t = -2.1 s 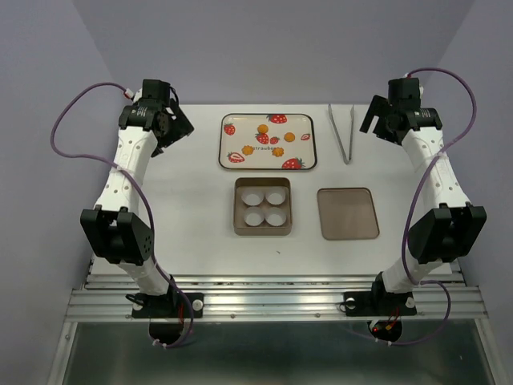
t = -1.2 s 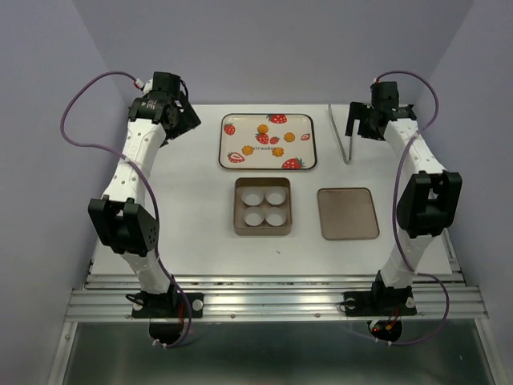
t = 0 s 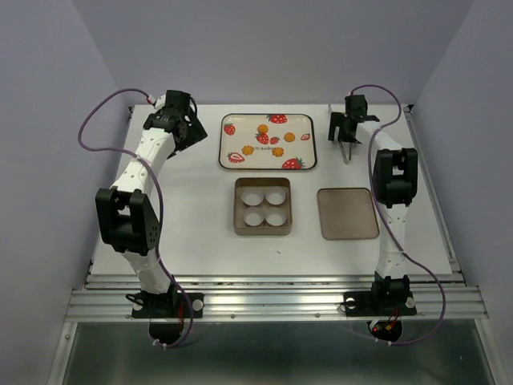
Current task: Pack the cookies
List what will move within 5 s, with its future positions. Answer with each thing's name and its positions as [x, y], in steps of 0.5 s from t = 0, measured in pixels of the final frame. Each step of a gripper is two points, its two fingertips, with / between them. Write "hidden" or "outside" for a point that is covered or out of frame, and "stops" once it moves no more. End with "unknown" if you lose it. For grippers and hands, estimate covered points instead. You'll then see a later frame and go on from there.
metal tongs: [343, 133] [343, 133] [345, 130] [348, 124] [330, 126] [302, 125] [303, 133] [301, 136] [298, 139] [296, 142] [296, 144]
robot's right gripper: [335, 139]/[358, 141] [339, 139]/[352, 141] [342, 141]/[350, 142] [346, 128]/[354, 129] [325, 133]/[333, 135] [301, 127]/[311, 127] [301, 137]/[312, 137] [300, 141]/[312, 141] [296, 143]/[309, 142] [296, 146]/[309, 144] [296, 149]/[306, 148]

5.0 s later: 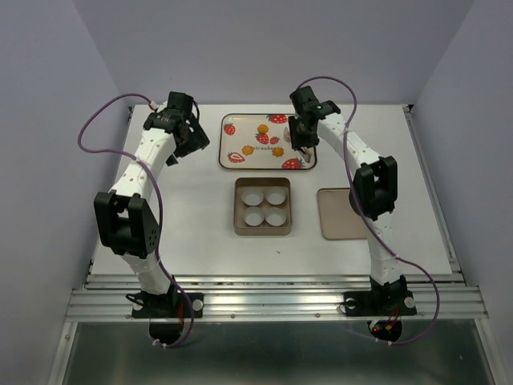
metal tongs: [296, 144] [297, 141] [300, 144] [302, 152] [293, 180] [293, 191] [293, 193] [291, 195] [290, 197] stops
round orange cookie: [289, 137] [289, 133] [287, 136] [284, 143] [272, 176] [272, 188] [273, 190] [273, 192] [273, 194] stops
robot's right gripper: [297, 149]/[306, 148] [298, 147]/[306, 146] [301, 139]/[309, 138] [301, 158]/[309, 156] [291, 189]/[299, 186] [292, 198]/[300, 193] [294, 198]/[302, 193] [294, 200]/[301, 195] [292, 201]/[299, 196] stops

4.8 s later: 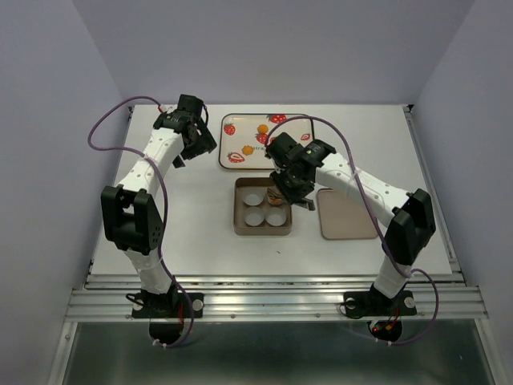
metal tongs: [289, 199] [287, 198] [286, 193] [286, 185] [281, 154] [278, 129] [272, 132] [271, 136] [272, 143] [272, 144] [274, 136]
robot's left gripper: [185, 164]/[209, 152] [185, 163]/[209, 151] [185, 163]/[209, 151] [185, 163]/[209, 151] [186, 163]/[209, 151] [186, 176]/[210, 164] [188, 175]/[210, 163] stops
robot's right gripper: [291, 203]/[300, 197] [289, 202]/[300, 196] [287, 197]/[298, 191] [287, 190]/[297, 184] [279, 150]/[291, 147] [277, 138]/[288, 136] [272, 135]/[283, 133] [271, 140]/[283, 137] [271, 150]/[283, 146] [274, 150]/[282, 147] [275, 141]/[283, 139]

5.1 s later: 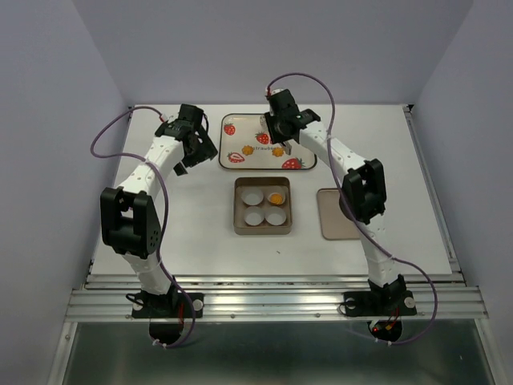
metal tongs: [274, 135] [282, 141] [279, 161] [275, 183] [273, 191] [273, 193] [272, 196] stops
round orange cookie: [265, 124] [268, 127] [260, 152] [251, 177] [249, 187] [249, 189] [249, 193] [250, 196] stops
robot's left gripper: [188, 171]/[210, 159] [187, 161]/[210, 148] [189, 162]/[212, 149] [191, 163]/[214, 151] [192, 160]/[214, 148] [191, 162]/[214, 150] [190, 162]/[213, 150] stops
robot's right gripper: [276, 138]/[284, 135] [282, 142]/[290, 139] [285, 156]/[293, 151] [277, 188]/[283, 183] [276, 197]/[282, 191] [275, 198]/[280, 192] stops

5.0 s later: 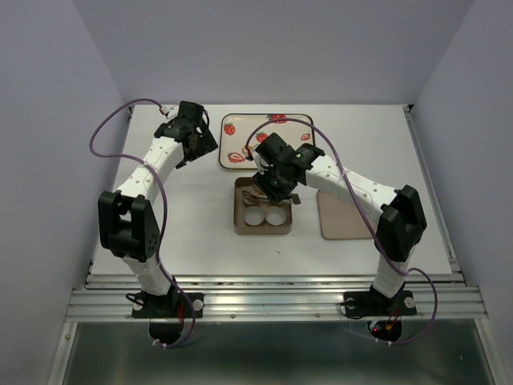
metal tongs: [269, 197] [268, 193] [270, 188] [277, 173] [290, 145] [291, 148] [290, 153] [285, 157] [285, 159] [285, 162] [285, 156]
robot's right gripper: [272, 201]/[281, 193] [272, 199]/[281, 191] [272, 195]/[281, 188] [274, 171]/[285, 166] [293, 150]/[304, 148] [290, 151]/[302, 149] [290, 156]/[302, 153] [285, 161]/[297, 157] [286, 165]/[298, 160] [285, 167]/[296, 162] [284, 158]/[293, 155]

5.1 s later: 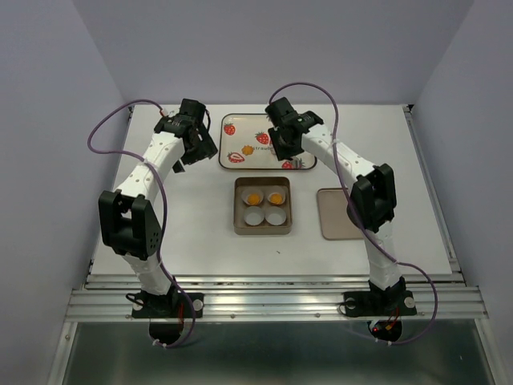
metal tongs: [285, 156] [286, 153] [286, 157] [280, 180] [286, 199] [291, 209] stops
flower-shaped orange cookie: [276, 148] [276, 144] [270, 150] [257, 176] [260, 199] [270, 209] [271, 211] [271, 213] [270, 212] stops
robot's left gripper: [185, 169]/[209, 158] [185, 165]/[210, 154] [188, 161]/[212, 150] [191, 156]/[214, 144] [192, 156]/[215, 144] [192, 161]/[215, 150] [192, 164]/[215, 152] stops
robot's right gripper: [284, 158]/[293, 154] [286, 155]/[295, 152] [290, 157]/[298, 154] [282, 185]/[289, 180] [289, 204]/[296, 198] [295, 215]/[302, 209] [291, 213]/[299, 208] stops

